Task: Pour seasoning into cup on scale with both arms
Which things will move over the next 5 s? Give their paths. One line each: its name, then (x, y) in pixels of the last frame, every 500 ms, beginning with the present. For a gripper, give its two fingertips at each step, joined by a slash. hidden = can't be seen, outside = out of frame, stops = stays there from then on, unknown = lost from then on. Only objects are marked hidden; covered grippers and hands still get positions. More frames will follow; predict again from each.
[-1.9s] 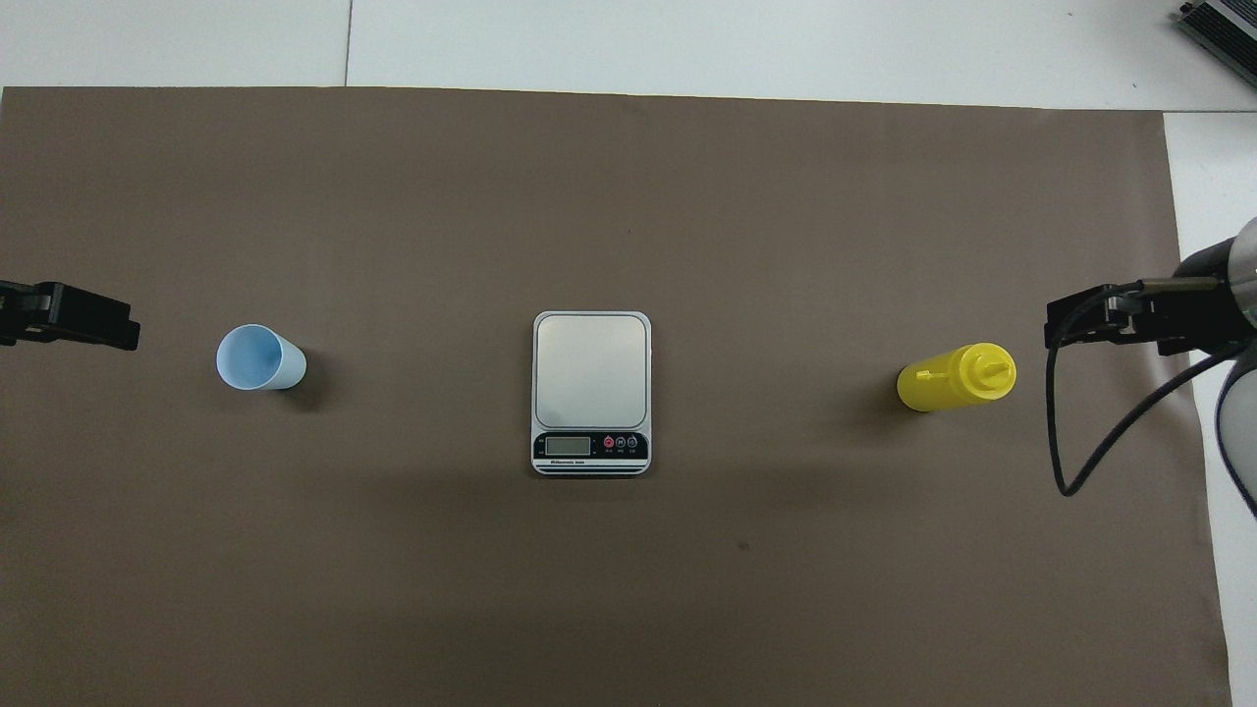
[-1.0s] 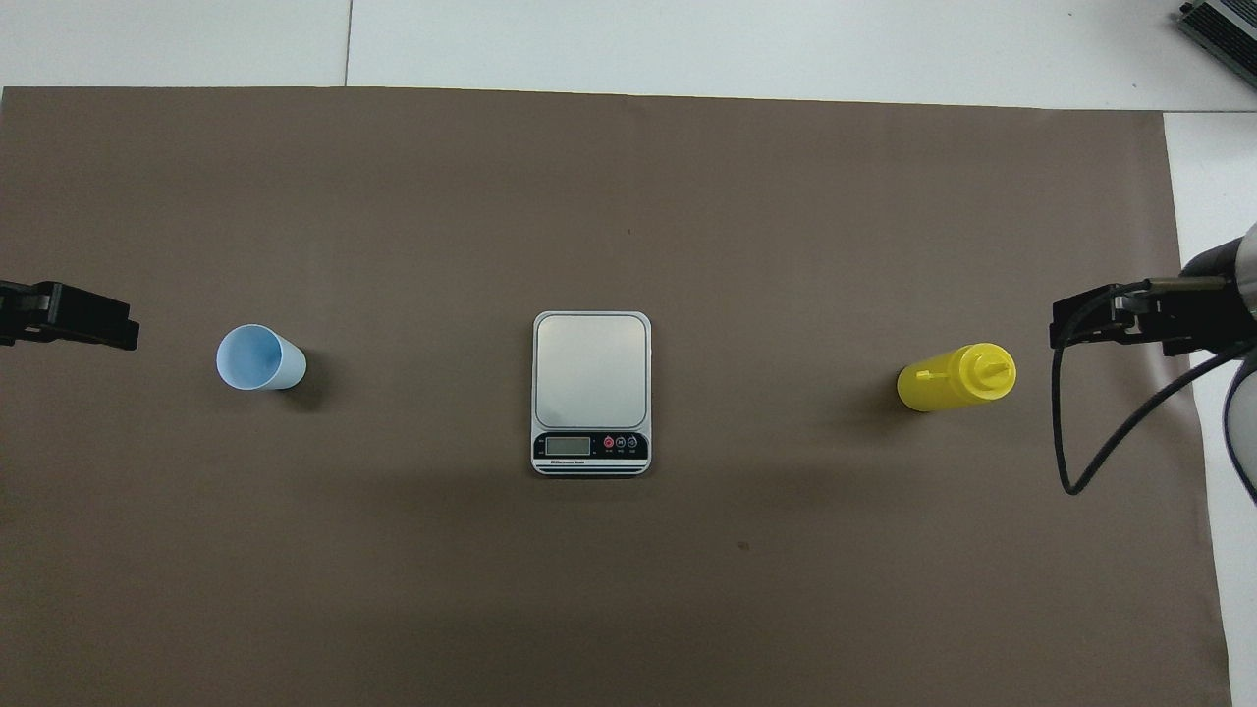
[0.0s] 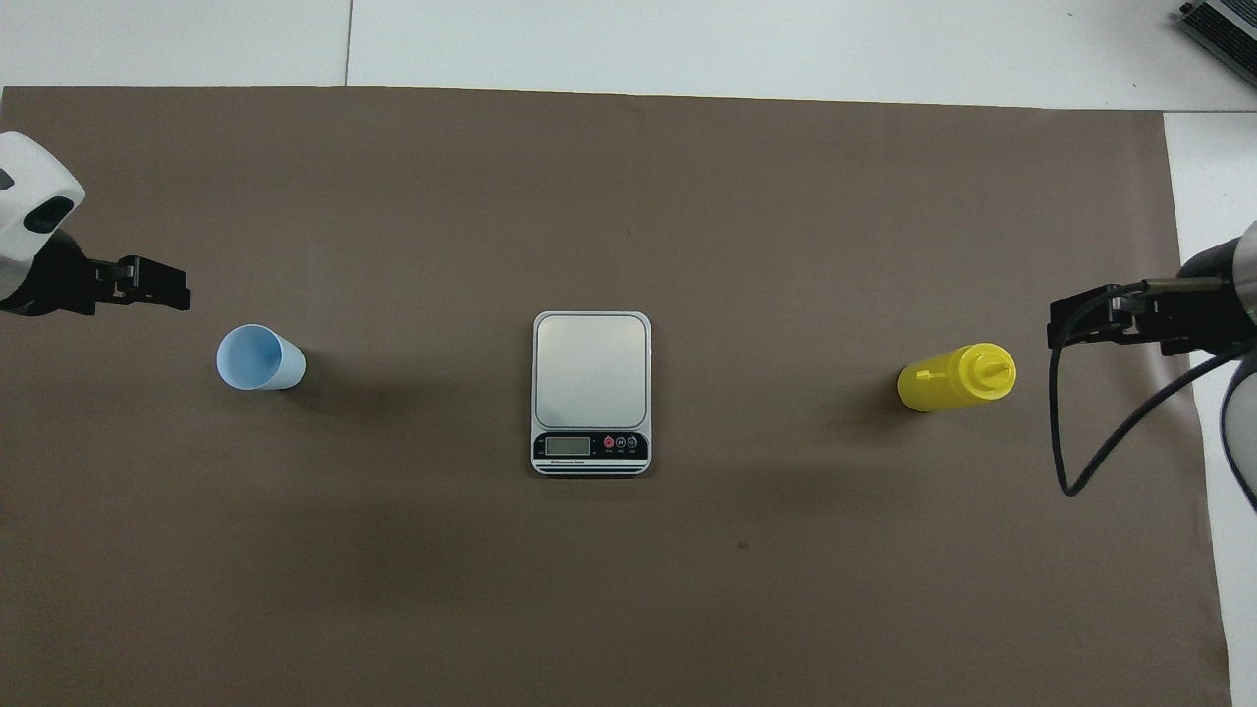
light blue cup: (261, 357) (261, 357) (261, 357) (261, 357) (261, 357) (227, 332) (219, 311) (303, 312) (464, 321) (573, 337) (598, 357)
robot's left gripper: (189, 306)/(103, 312) (229, 338)/(152, 344) (249, 349)/(175, 357) (254, 354)/(191, 362) (226, 356)/(223, 356) (176, 322)/(172, 322) (209, 312)/(206, 312) (382, 316)/(378, 317) (482, 321)/(479, 322) (543, 342)/(540, 343) (567, 367)/(564, 367)
robot's right gripper: (1166, 340)/(1058, 334) (1166, 340)/(1058, 334) (1167, 340)/(1060, 334) (1167, 340)/(1060, 334) (1168, 340)/(1061, 334) (1169, 340)/(1061, 333) (1178, 340)/(1070, 333) (1209, 328)/(1105, 335) (1199, 311)/(1121, 350) (1144, 318)/(1093, 374) (1080, 325)/(1041, 386)

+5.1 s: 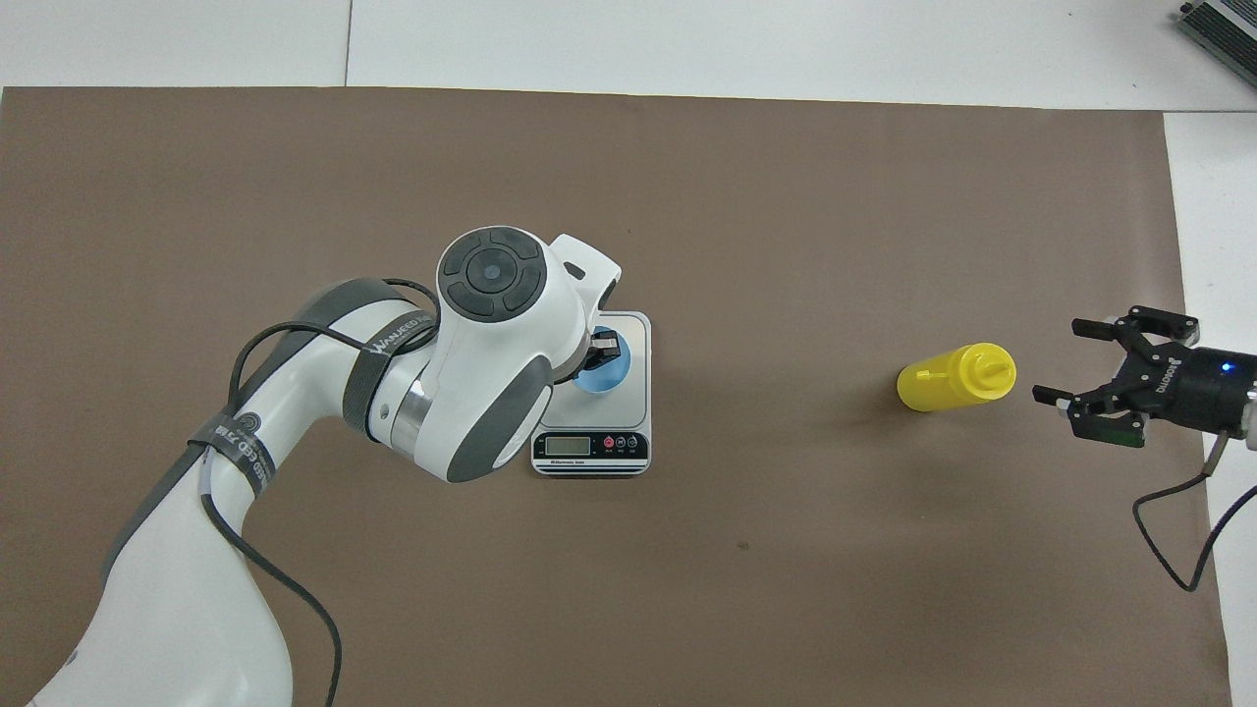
yellow squeeze bottle: (956, 377) (955, 377) (949, 375) (937, 371) (927, 367) (923, 353) (898, 319) (836, 291) (761, 279) (721, 269) (715, 261)
robot's left gripper: (567, 367)/(564, 367) (563, 365)/(560, 366) (561, 358)/(558, 359) (584, 351)/(536, 363) (526, 303)/(447, 325) (381, 294)/(288, 303) (243, 317)/(141, 315) (222, 326)/(117, 320) (175, 319)/(64, 310) (173, 319)/(59, 317) (169, 336)/(54, 334)
robot's right gripper: (1073, 326)/(1036, 388) (1028, 329)/(997, 391) (973, 344)/(948, 405) (941, 333)/(917, 394) (916, 327)/(893, 389) (899, 329)/(883, 371) (882, 295)/(865, 335) (801, 270)/(784, 304) (747, 258)/(728, 292) (723, 236)/(711, 274) (711, 224)/(707, 262)

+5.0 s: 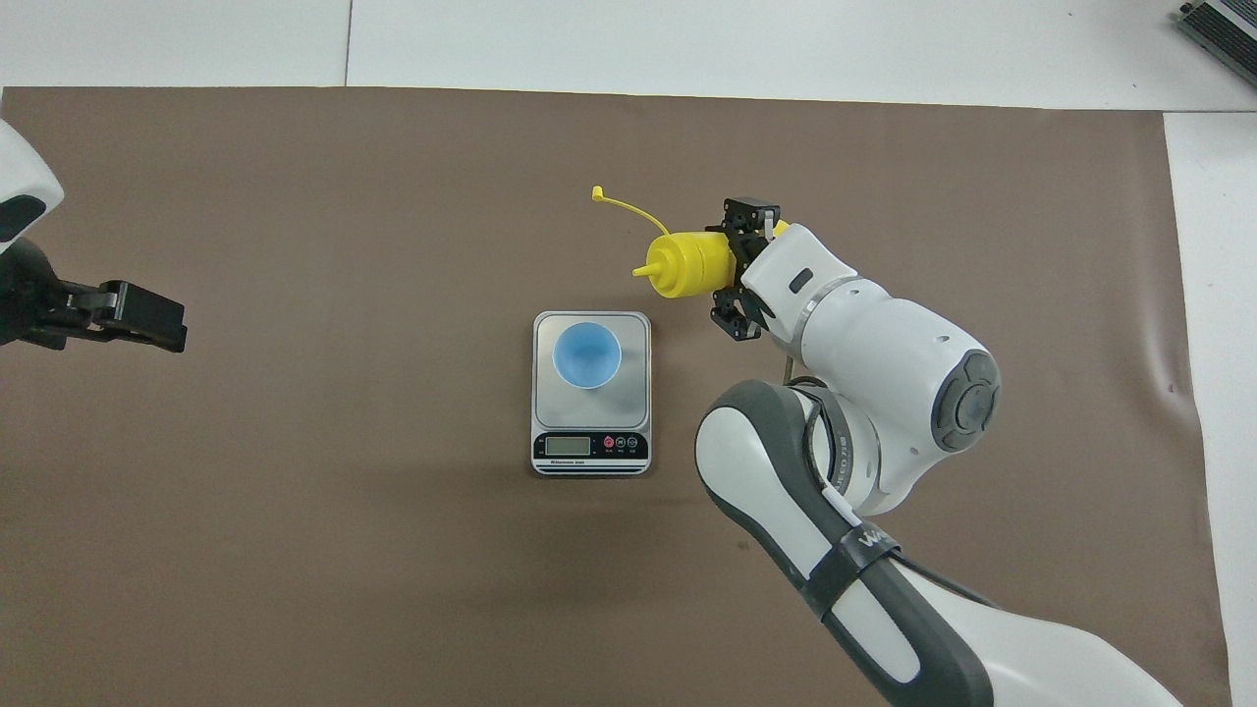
yellow squeeze bottle: (715, 261) (713, 257) (718, 252) (724, 259) (705, 283) (697, 290) (691, 295) (691, 294) (694, 287) (706, 273) (743, 256)
robot's right gripper: (711, 224)/(707, 262) (698, 225)/(704, 261) (706, 220)/(716, 257) (717, 228)/(727, 264) (698, 251)/(710, 286) (692, 259)/(708, 291) (684, 264)/(701, 295) (683, 264)/(701, 295) (680, 256)/(697, 288) (695, 240)/(707, 275) (747, 222)/(745, 261)

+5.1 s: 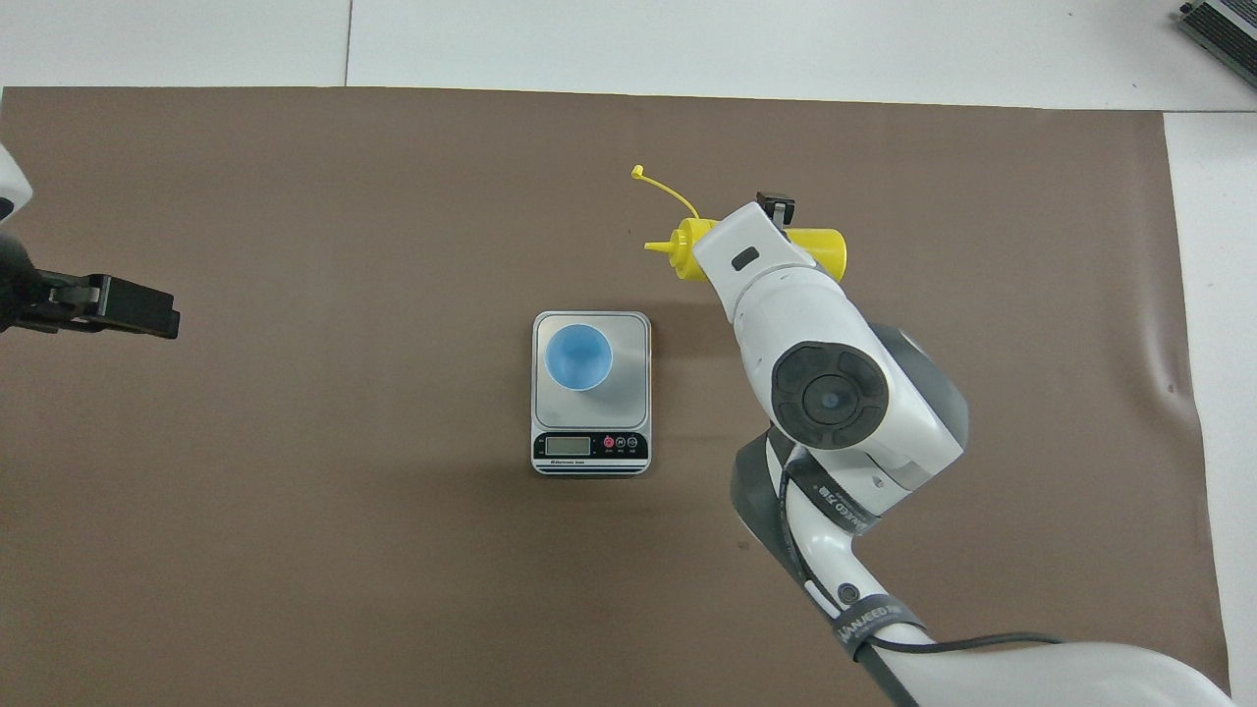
yellow squeeze bottle: (756, 251) (784, 231) (848, 223) (929, 236) (985, 261) (986, 292) (985, 327) (971, 340) (958, 354) (960, 362) (971, 384)
robot's right gripper: (758, 221)/(751, 259) (799, 208)/(777, 244) (847, 204)/(822, 237) (915, 225)/(893, 259) (964, 238)/(943, 273) (955, 271)/(937, 306) (955, 306)/(937, 338) (936, 315)/(917, 346) (936, 324)/(914, 361) (951, 316)/(916, 376) (965, 360)/(940, 424)

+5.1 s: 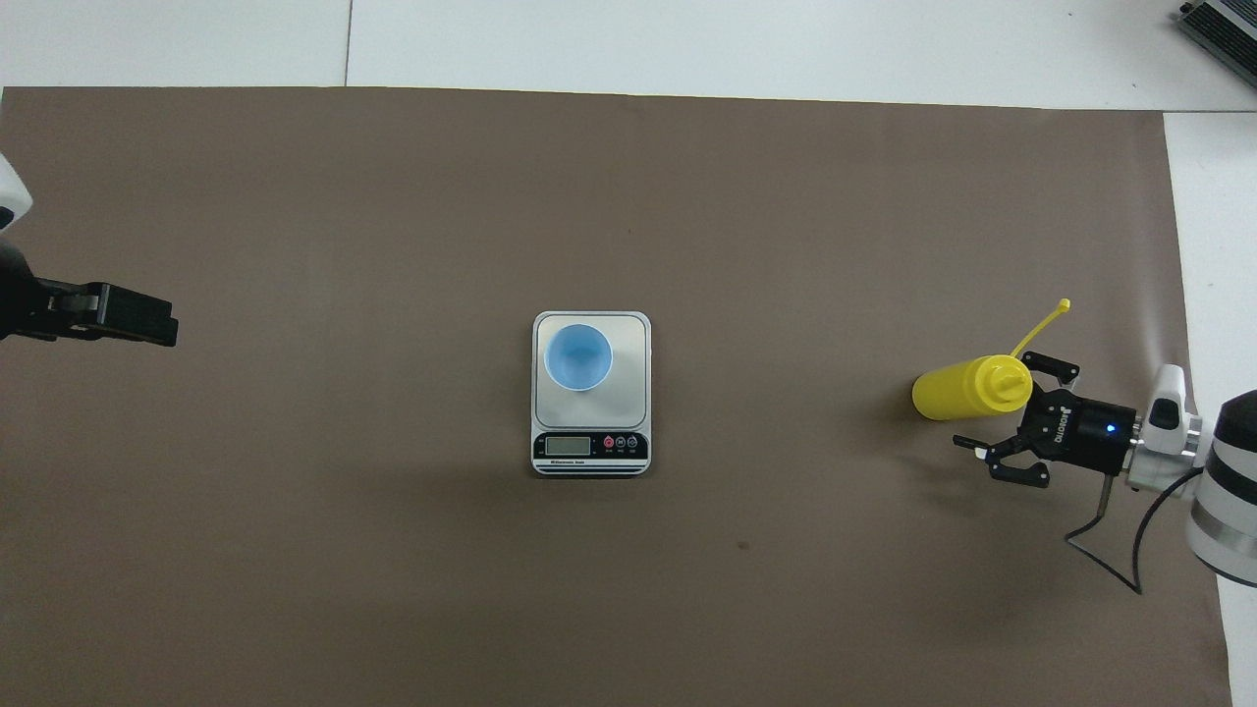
robot's left gripper: (161, 330)/(46, 326) (161, 330)/(47, 326) (161, 330)/(46, 326) (160, 330)/(46, 326) (160, 330)/(46, 326) (161, 331)/(47, 326) (152, 334)/(37, 323) (152, 334)/(36, 323) (127, 331)/(12, 325) (131, 331)/(16, 325) (137, 331)/(23, 324)
robot's right gripper: (973, 367)/(951, 432) (1047, 364)/(1033, 435) (1084, 358)/(1060, 427) (1078, 366)/(1034, 425) (1066, 363)/(997, 395) (1116, 322)/(1023, 340) (1171, 278)/(1068, 296) (1216, 273)/(1105, 284) (1221, 283)/(1109, 295) (1202, 325)/(1093, 337) (1195, 339)/(1088, 350)

